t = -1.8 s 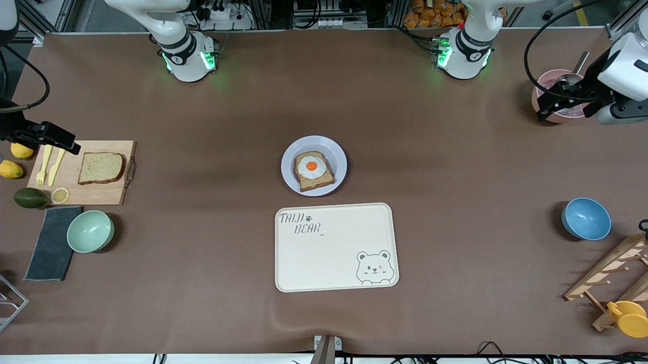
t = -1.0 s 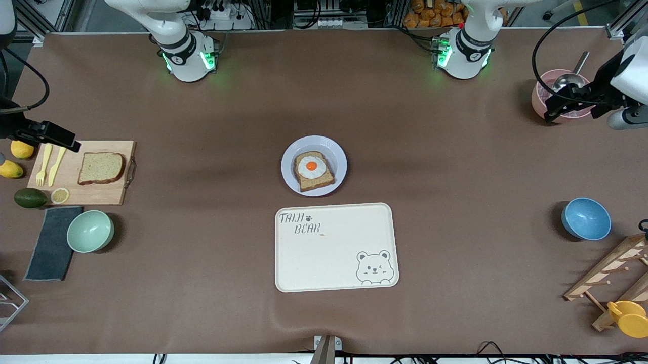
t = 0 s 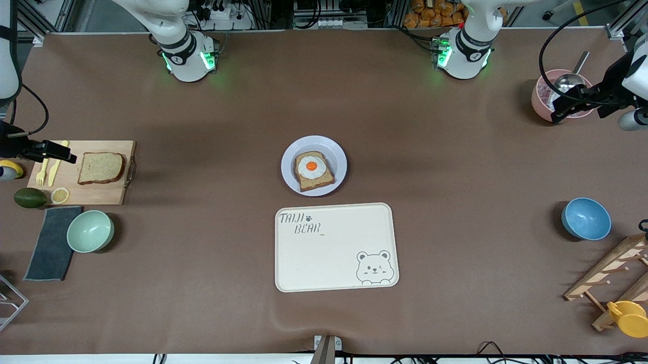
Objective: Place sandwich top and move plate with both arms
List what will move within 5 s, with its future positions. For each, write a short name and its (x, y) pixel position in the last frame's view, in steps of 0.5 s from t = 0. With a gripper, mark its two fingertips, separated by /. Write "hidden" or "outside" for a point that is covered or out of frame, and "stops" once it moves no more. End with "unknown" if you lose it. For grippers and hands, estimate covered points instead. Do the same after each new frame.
plain bread slice: (101, 168) (101, 168) (101, 168) (101, 168) (101, 168) (102, 168) (102, 168) (102, 170) (115, 172) (135, 173) (168, 178)
robot's left gripper: (554, 120)/(597, 115) (553, 120)/(595, 115) (543, 118)/(586, 115) (541, 118)/(584, 114) stops
robot's right gripper: (44, 159)/(74, 160) (51, 161)/(78, 159) (64, 171)/(86, 166) (70, 174)/(89, 169) (71, 173)/(86, 169) (78, 172)/(90, 169) (83, 172)/(88, 171) (84, 173)/(86, 172) (84, 175)/(85, 175) (111, 178)/(112, 178) (150, 182)/(151, 182)

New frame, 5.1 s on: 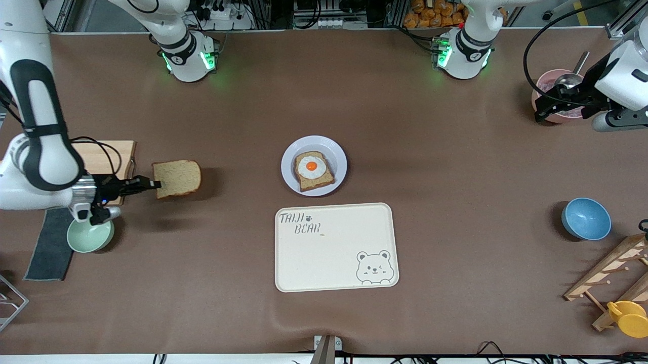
plain bread slice: (177, 179) (213, 180) (260, 173) (287, 166) (308, 163) (313, 164) stops
robot's left gripper: (538, 118)/(580, 115) (538, 119)/(580, 115) (538, 118)/(580, 115) (538, 116)/(580, 113) (538, 116)/(580, 113) (538, 116)/(580, 113) (538, 116)/(580, 113) (538, 116)/(581, 113) (538, 117)/(581, 113) (531, 122)/(572, 120) (516, 123)/(554, 122)
robot's right gripper: (159, 184)/(160, 184) (195, 186)/(196, 185) (242, 178)/(243, 177) (270, 172)/(271, 172) (290, 168)/(292, 168) (299, 168)/(300, 168) (295, 171)/(302, 168) (290, 174)/(300, 170) (271, 177)/(287, 172) (235, 181)/(250, 178) (179, 189)/(192, 184)

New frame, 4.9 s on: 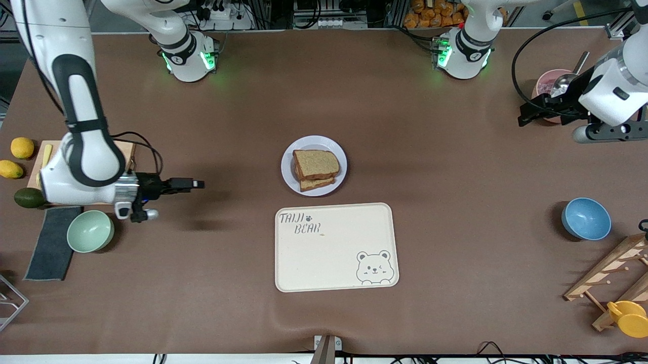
robot's left gripper: (521, 123)/(559, 121) (493, 136)/(524, 134) (443, 146)/(467, 143) (414, 152)/(434, 148) (388, 152)/(404, 147) (380, 158)/(391, 157) (368, 162)/(376, 162) (357, 162)/(365, 163) (350, 164)/(358, 165) (347, 160)/(355, 165) (341, 161)/(347, 166)
robot's right gripper: (190, 188)/(204, 184) (132, 192)/(150, 181) (84, 184)/(108, 169) (68, 159)/(103, 155) (63, 149)/(98, 146) (64, 148)/(100, 146) (53, 152)/(91, 151) stops

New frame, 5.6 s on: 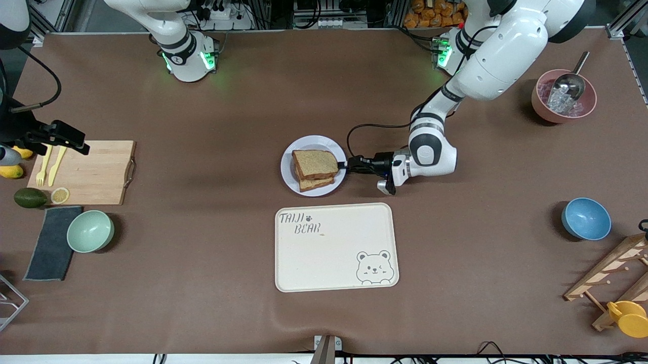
plain bread slice: (315, 164) (313, 166) (311, 168) (309, 170) (314, 187) (328, 209) (345, 226) (348, 229) stops
white round plate: (314, 166) (312, 168) (309, 170) (307, 173) (312, 189) (326, 211) (343, 227) (346, 230) stops
bread slice with egg: (314, 171) (312, 174) (309, 177) (307, 180) (313, 197) (328, 222) (346, 238) (349, 241) stops
robot's left gripper: (338, 165)/(340, 167) (338, 167)/(338, 167) (338, 171)/(339, 171) (335, 172)/(335, 173) (340, 186)/(340, 186) (358, 207)/(358, 208) (375, 225)/(375, 225) (376, 227)/(376, 227) (377, 226)/(379, 227) (379, 223)/(382, 228) (383, 225)/(386, 228)

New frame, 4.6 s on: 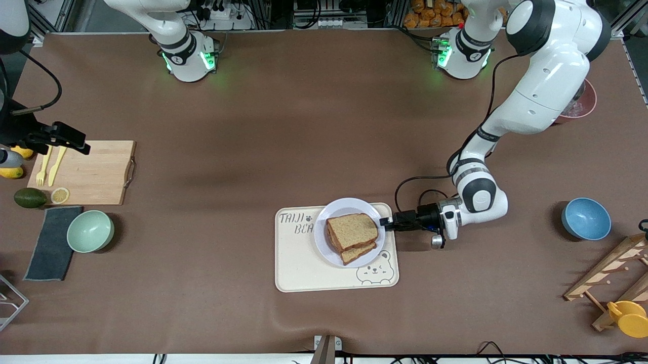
robot's left gripper: (380, 223)/(383, 228) (383, 225)/(385, 227) (385, 224)/(387, 225) (404, 219)/(407, 217) (416, 208)/(425, 204) (440, 186)/(456, 183) (461, 169)/(485, 167) (499, 160)/(535, 158) (530, 165)/(570, 160) (533, 163)/(574, 158) (547, 154)/(590, 147)

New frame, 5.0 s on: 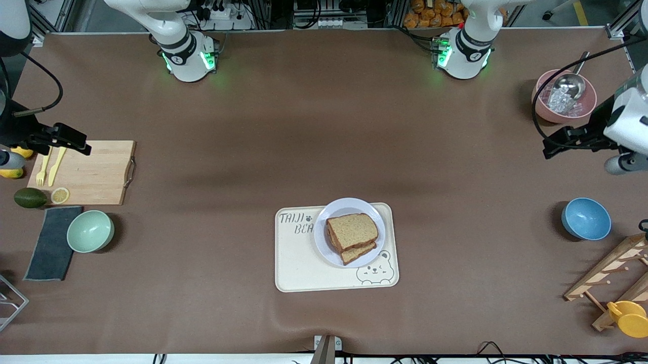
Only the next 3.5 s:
robot's left gripper: (547, 156)/(589, 149) (547, 137)/(590, 130) (548, 133)/(590, 126) (548, 133)/(591, 126) (549, 131)/(592, 124) stops

